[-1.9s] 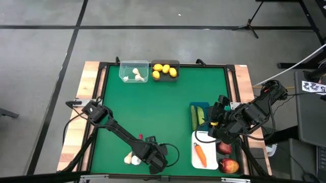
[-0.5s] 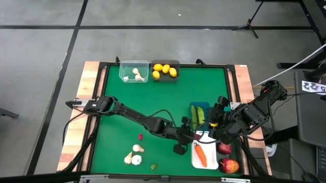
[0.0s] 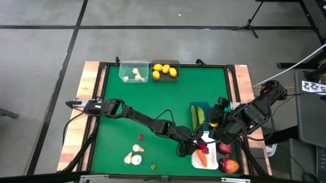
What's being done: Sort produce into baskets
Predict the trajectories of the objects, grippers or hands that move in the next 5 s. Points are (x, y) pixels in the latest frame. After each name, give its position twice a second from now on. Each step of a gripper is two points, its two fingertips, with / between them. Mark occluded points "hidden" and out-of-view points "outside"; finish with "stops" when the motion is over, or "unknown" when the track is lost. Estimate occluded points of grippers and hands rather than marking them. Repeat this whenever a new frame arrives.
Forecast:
robot's left gripper: (206, 145)/(203, 149) (205, 149)/(202, 151) (206, 148)/(201, 152) (208, 142)/(202, 147) (172, 120)/(170, 129) (146, 127)/(147, 137) (141, 128)/(143, 137) (141, 132)/(141, 141) (141, 133)/(140, 141) (144, 134)/(143, 142) (145, 134)/(144, 139)

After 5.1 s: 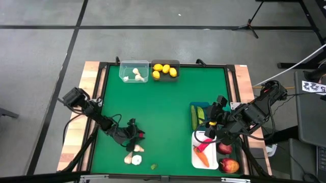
small red pepper: (141, 135) (153, 129) (174, 138) (196, 146) (201, 144) (201, 140) (199, 137) stops
robot's left gripper: (145, 134)/(145, 139) (157, 127)/(157, 132) (179, 125)/(179, 131) (200, 146)/(198, 151) (207, 143)/(206, 148) (206, 143)/(204, 152) (194, 147)/(190, 156) (159, 157)/(157, 167) (156, 160)/(156, 170) (156, 162)/(156, 172) (154, 163)/(154, 169)
robot's right gripper: (199, 118)/(203, 109) (199, 118)/(202, 109) (199, 118)/(202, 109) (199, 118)/(203, 109) (199, 118)/(203, 109) (199, 119)/(203, 109) (199, 120)/(203, 110) (199, 120)/(203, 111) (197, 124)/(201, 114) stops

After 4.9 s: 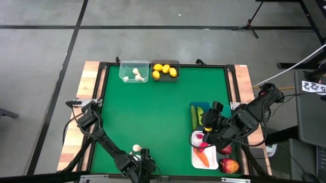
small green pepper: hidden hidden hidden (198, 139) (204, 141) (205, 137) stops
pinkish garlic bulb: (138, 148) hidden hidden (138, 148) (138, 148) (138, 148) (138, 148) (138, 148) (138, 148) (139, 147) (148, 114)
robot's left gripper: (154, 163)/(154, 169) (157, 158)/(157, 162) (183, 139)/(183, 142) (201, 135)/(200, 139) (204, 143)/(203, 147) (203, 143)/(200, 152) (165, 142)/(162, 150) (139, 147)/(138, 156) (140, 145)/(140, 153) (140, 146)/(140, 151) (150, 112)/(151, 118)
robot's right gripper: (198, 125)/(201, 116) (199, 127)/(202, 118) (200, 129)/(203, 120) (204, 125)/(207, 115) (205, 123)/(208, 114) (205, 122)/(208, 113) (205, 123)/(208, 114) (204, 120)/(207, 111) (203, 119)/(206, 110) stops

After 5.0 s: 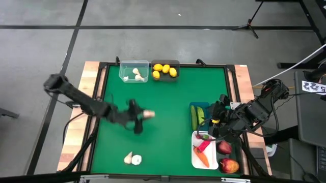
pinkish garlic bulb: (148, 114) hidden hidden hidden hidden (131, 77) stops
round white garlic bulb: (137, 160) (137, 160) (137, 160) (137, 160) (137, 160) (137, 160) (137, 160) (137, 160) (139, 157) (146, 123) (151, 98)
robot's left gripper: (150, 112)/(151, 118) (133, 67)/(137, 70) (129, 65)/(134, 68) (136, 74)/(141, 80) (138, 118)/(136, 127) (140, 149)/(139, 159) (140, 155)/(139, 164) (140, 155)/(140, 163) (141, 158)/(141, 158) (155, 126)/(155, 127) (149, 82)/(150, 82)

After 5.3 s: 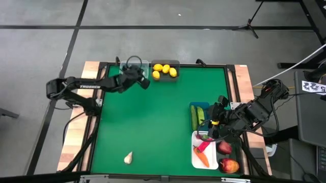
pointed cream garlic bulb: (128, 159) (128, 159) (128, 159) (128, 159) (128, 159) (127, 159) (130, 151) (136, 140) (138, 138) hidden hidden
robot's left gripper: (144, 70)/(144, 71) (138, 64)/(142, 67) (148, 109)/(149, 115) (133, 144)/(134, 151) (132, 157)/(132, 164) (131, 159)/(132, 165) (135, 141)/(137, 147) (141, 131)/(144, 136) (141, 136)/(142, 141) (142, 137)/(141, 146) (139, 134)/(138, 143)

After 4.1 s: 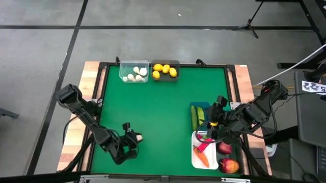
pointed cream garlic bulb: (138, 138) hidden hidden hidden hidden (143, 107) hidden hidden hidden (143, 78) (143, 78)
robot's left gripper: (142, 135)/(143, 140) (143, 136)/(141, 145) (138, 133)/(138, 143) (137, 134)/(137, 142) (140, 129)/(140, 134) (140, 86)/(143, 91) (131, 64)/(136, 67) (134, 65)/(137, 68) (133, 64)/(139, 70) (135, 67)/(138, 72) (104, 77)/(99, 88)
robot's right gripper: (200, 120)/(203, 110) (200, 119)/(203, 110) (200, 119)/(203, 110) (200, 120)/(203, 110) (200, 120)/(203, 110) (200, 119)/(203, 110) (200, 119)/(203, 110) (200, 120)/(203, 110) (200, 120)/(203, 110) (203, 116)/(205, 106) (222, 107)/(221, 97)

